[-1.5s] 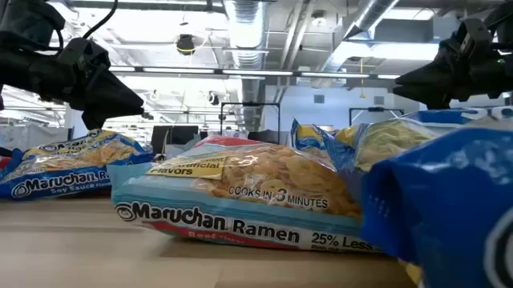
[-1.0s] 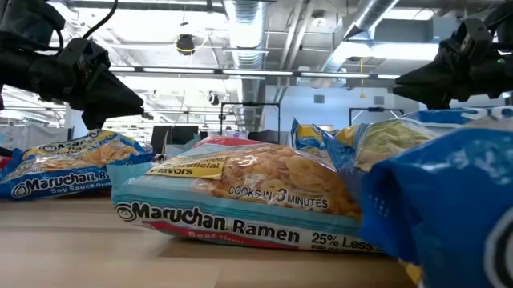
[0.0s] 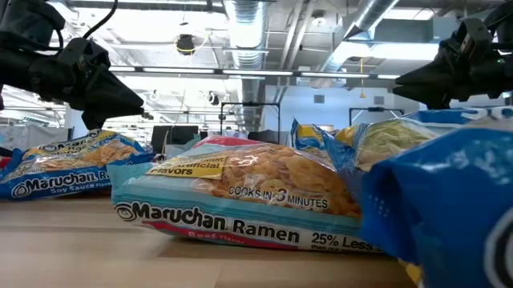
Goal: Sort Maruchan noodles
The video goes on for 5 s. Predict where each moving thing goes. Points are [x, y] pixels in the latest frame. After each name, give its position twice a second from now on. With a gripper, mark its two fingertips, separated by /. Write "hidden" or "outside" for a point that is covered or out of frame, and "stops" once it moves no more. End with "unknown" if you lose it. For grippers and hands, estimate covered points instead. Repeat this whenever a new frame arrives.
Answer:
robot's left gripper: [142, 111]/[141, 105] [142, 111]/[141, 105] [142, 111]/[141, 105] [142, 111]/[141, 105] [142, 111]/[141, 105] [142, 111]/[142, 104] [148, 88]/[148, 80] [150, 80]/[150, 71] [150, 80]/[150, 71] [149, 85]/[150, 76] [149, 85]/[150, 76]
robot's right gripper: [395, 87]/[393, 97] [395, 87]/[393, 97] [395, 87]/[393, 97] [395, 87]/[393, 97] [395, 87]/[393, 97] [394, 82]/[392, 92] [399, 36]/[394, 48] outside/[414, 4] outside outside [340, 11]/[339, 29]

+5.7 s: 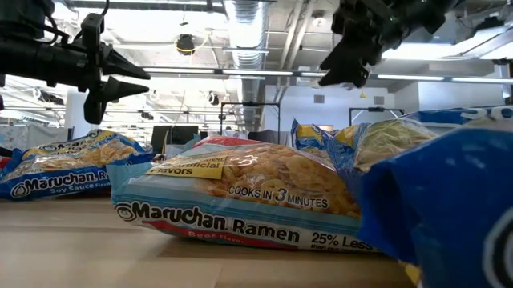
dark blue soy sauce ramen packet: [332, 147] [332, 149] [333, 150] [337, 153] [339, 149] [336, 123] [339, 116] [350, 121] hidden hidden hidden
robot's left gripper: [149, 88]/[150, 78] [148, 91]/[149, 82] [148, 92]/[149, 82] [146, 101]/[147, 92] [146, 101]/[147, 92] [145, 102]/[147, 93] stops
robot's right gripper: [319, 70]/[318, 86] [328, 113]/[323, 126] [331, 150]/[327, 159] [332, 161]/[331, 164] [331, 157]/[331, 157] [326, 112]/[326, 112] [328, 99]/[328, 99] [349, 109]/[349, 109] [349, 119]/[349, 118] [354, 128]/[354, 128] [355, 134]/[355, 134]

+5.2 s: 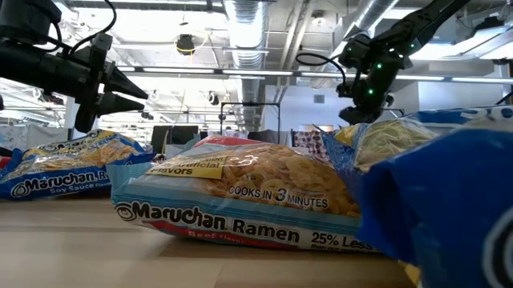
robot's right gripper: [355, 134]/[355, 134] [356, 139]/[356, 139] [353, 141]/[353, 141] [356, 144]/[357, 143] [357, 146]/[360, 143] [341, 131]/[346, 129] [340, 135]/[346, 137] [341, 157]/[348, 159] [346, 164]/[352, 164] [337, 175]/[342, 174] [326, 160]/[330, 159]

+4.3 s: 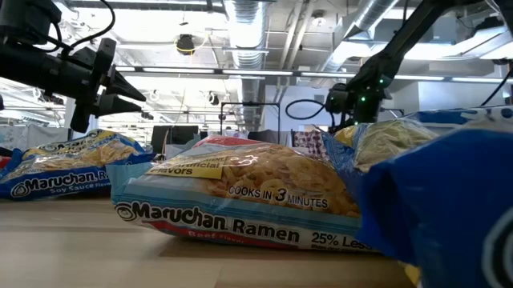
robot's right gripper: [346, 178]/[353, 178] [322, 165]/[326, 165] [341, 138]/[346, 137] [382, 142]/[389, 142] [387, 161]/[394, 160] [371, 163]/[378, 162] [359, 159]/[366, 158] [353, 128]/[359, 131] [338, 113]/[342, 119] [339, 123]/[344, 130] [349, 139]/[354, 144]

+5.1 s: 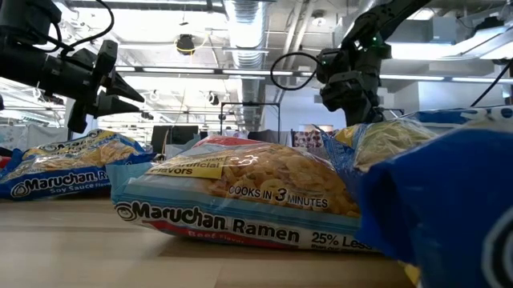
robot's left gripper: [139, 107]/[143, 100] [139, 107]/[143, 100] [139, 108]/[143, 101] [138, 110]/[142, 103] [136, 102]/[141, 97] [139, 103]/[144, 95] [140, 97]/[147, 87] [135, 34]/[134, 16] outside outside [20, 20]/outside
robot's right gripper: [348, 139]/[353, 145] [346, 138]/[352, 143] [344, 147]/[349, 153] [359, 153]/[365, 157] [348, 136]/[355, 142] [323, 101]/[330, 109] [289, 24]/[294, 38] outside outside outside outside

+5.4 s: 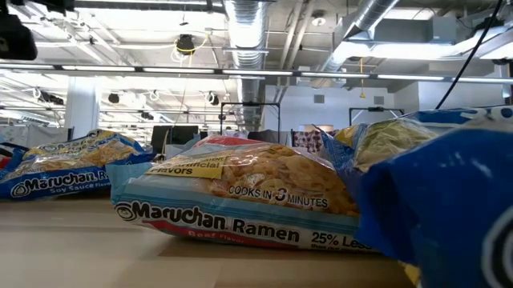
light blue beef ramen packet: hidden hidden hidden hidden hidden [6, 142] [32, 126] [57, 122] [88, 98] [129, 64] [156, 51]
robot's left gripper: outside outside outside outside outside outside [30, 70]/[30, 70] [59, 92]/[59, 92] [96, 54]/[96, 54] [144, 16]/[144, 16] [172, 4]/[172, 4]
robot's right gripper: outside outside outside outside outside outside outside/[289, 1] outside/[288, 3] outside outside outside

